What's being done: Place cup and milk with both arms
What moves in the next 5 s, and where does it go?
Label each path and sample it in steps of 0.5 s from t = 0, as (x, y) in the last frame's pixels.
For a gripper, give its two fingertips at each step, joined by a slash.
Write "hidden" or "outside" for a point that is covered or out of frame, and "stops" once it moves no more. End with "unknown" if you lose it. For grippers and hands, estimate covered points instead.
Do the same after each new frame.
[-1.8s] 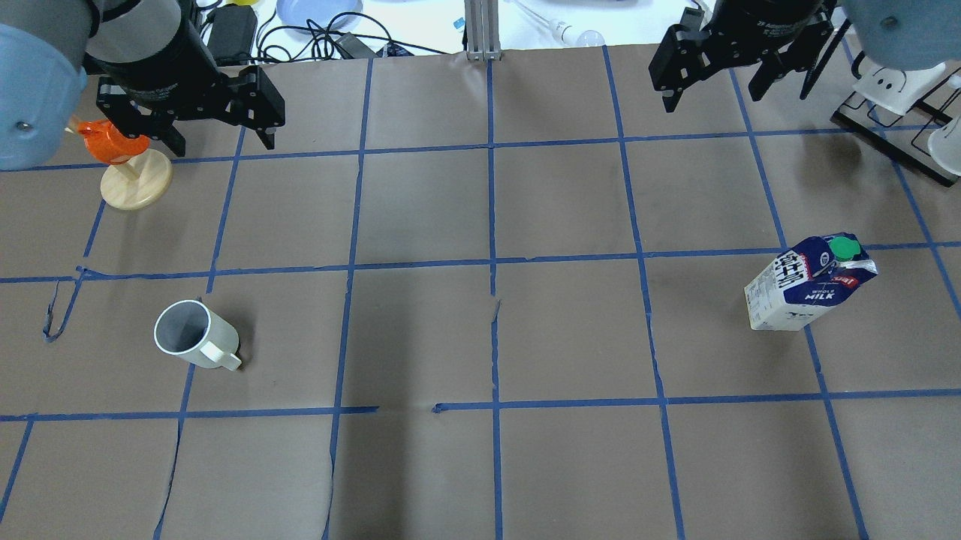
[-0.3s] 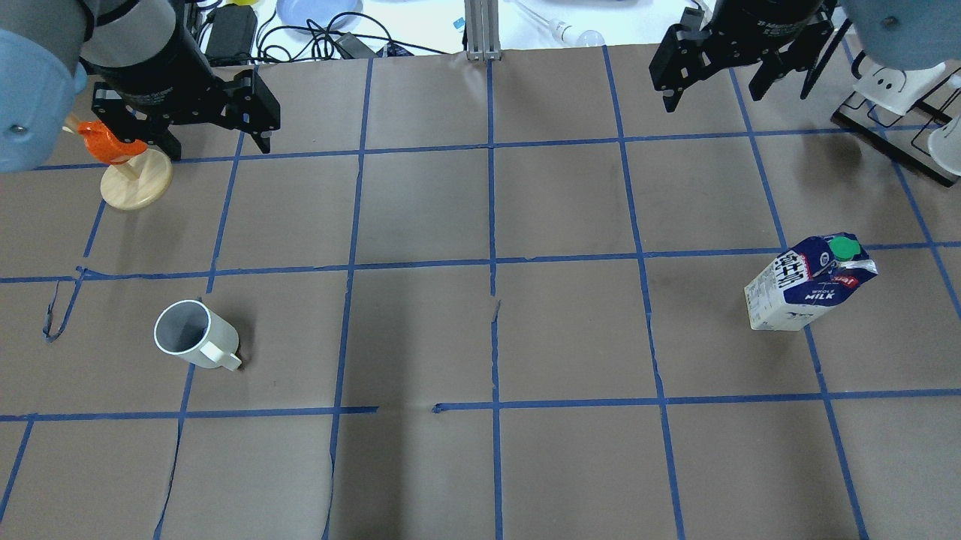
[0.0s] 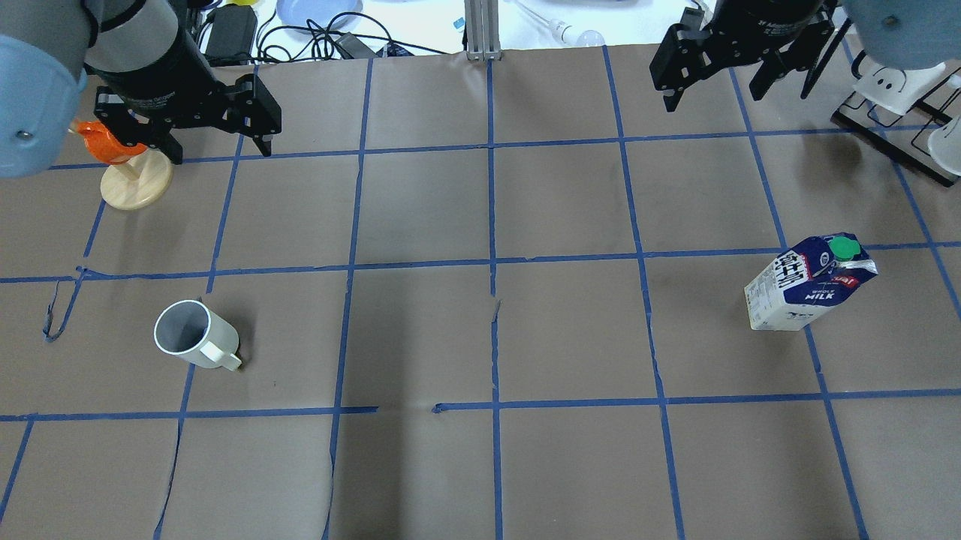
robot's left gripper: (184, 157)/(265, 149) (184, 158)/(265, 150) (184, 158)/(265, 150) (182, 161)/(262, 154) (163, 173)/(242, 167) (130, 195)/(207, 193) (100, 247)/(172, 244) (94, 309)/(159, 302) (112, 341)/(172, 333) (124, 346)/(163, 340) (133, 331)/(170, 325)

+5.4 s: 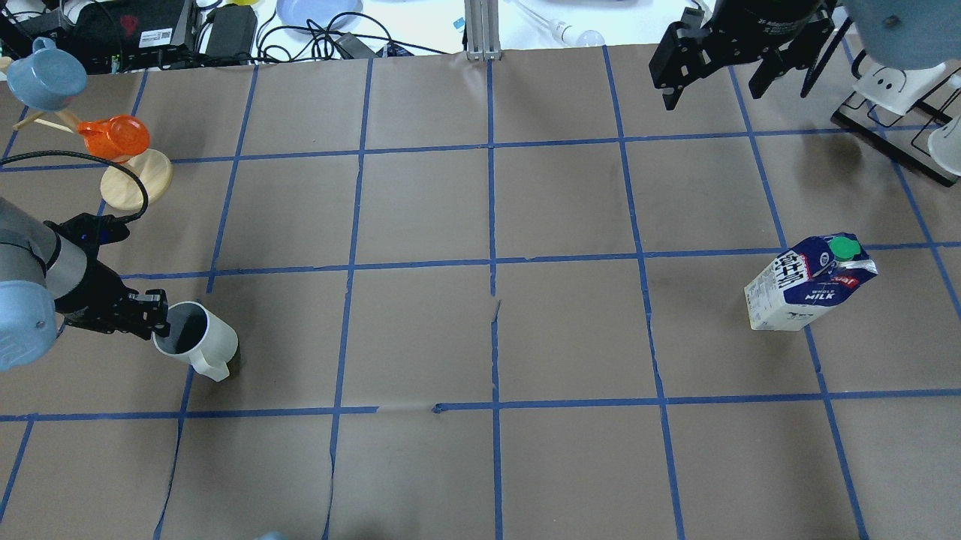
white mug: (197, 337) (217, 314) (265, 259) (368, 218) (427, 184) (462, 175) (477, 179) stops
robot's left gripper: (144, 333)/(173, 327) (167, 318)/(169, 317) (223, 262)/(225, 261) (331, 221)/(334, 220) (408, 185)/(410, 184) (441, 177)/(443, 176) (454, 183)/(456, 181) (453, 193)/(468, 183) (418, 176)/(466, 151) (324, 156)/(387, 145) (248, 147)/(322, 150)
robot's right gripper: (671, 102)/(750, 92) (671, 102)/(750, 92) (672, 101)/(751, 91) (672, 101)/(751, 91) (671, 101)/(750, 91) (677, 104)/(756, 94) (680, 105)/(759, 95) (678, 103)/(757, 93) (689, 106)/(768, 92) (754, 135)/(830, 120) (804, 209)/(875, 201)

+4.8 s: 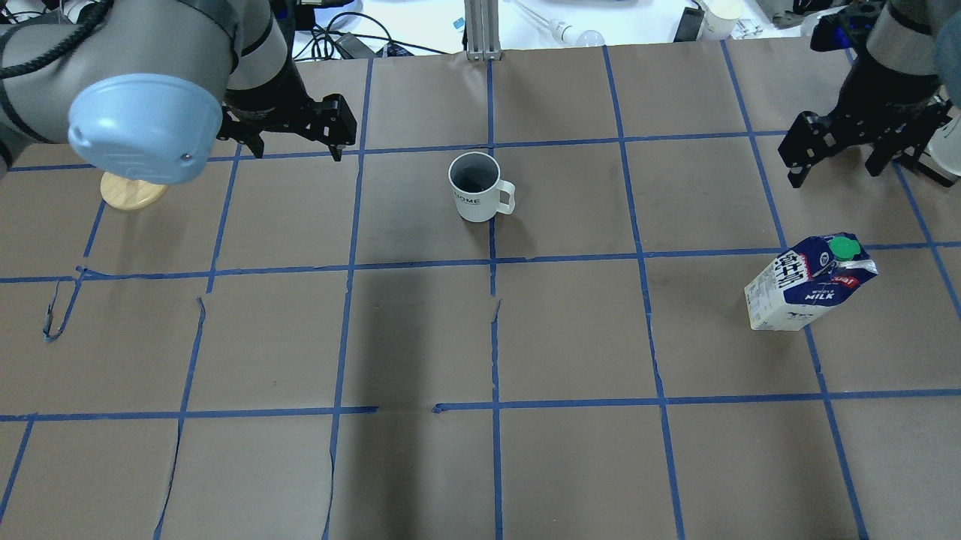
blue and white milk carton: (806, 282) (806, 282) (806, 282) (810, 276) (819, 259) (787, 197) (689, 163) (597, 165) (553, 179) (544, 184) (544, 183)
robot's left gripper: (264, 151)/(335, 153) (236, 141)/(312, 144) (228, 140)/(304, 142) (235, 144)/(310, 146) stops
robot's right gripper: (796, 181)/(868, 171) (805, 244)/(872, 236) (803, 256)/(863, 247) (814, 262)/(850, 257) (828, 250)/(856, 246) (804, 173)/(833, 169) (689, 122)/(716, 119) (595, 137)/(621, 136) (543, 156)/(568, 156) (538, 161)/(568, 161) (563, 124)/(630, 122)

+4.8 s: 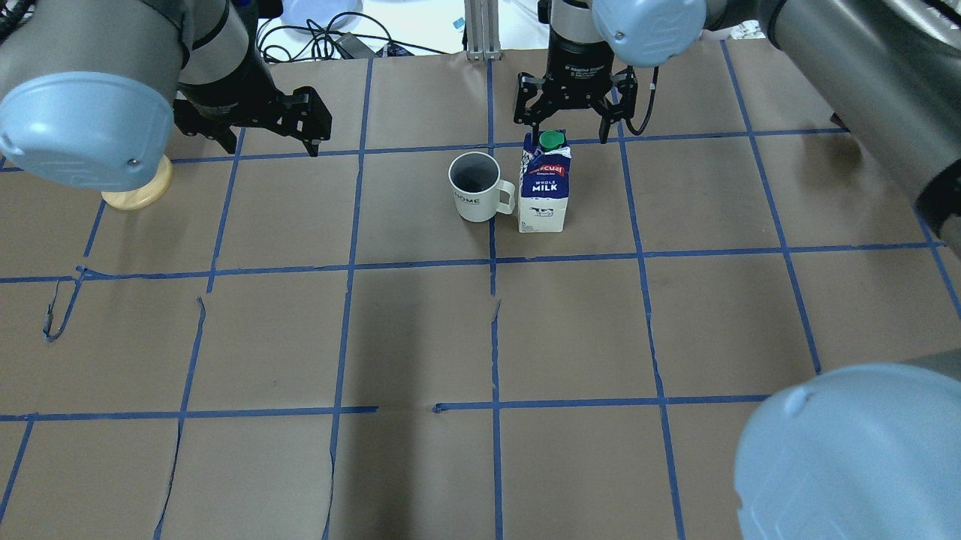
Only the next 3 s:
robot's right gripper: (541, 142)/(600, 141) (641, 122)/(718, 118) (679, 171)/(758, 168) (689, 149)/(772, 145) stops

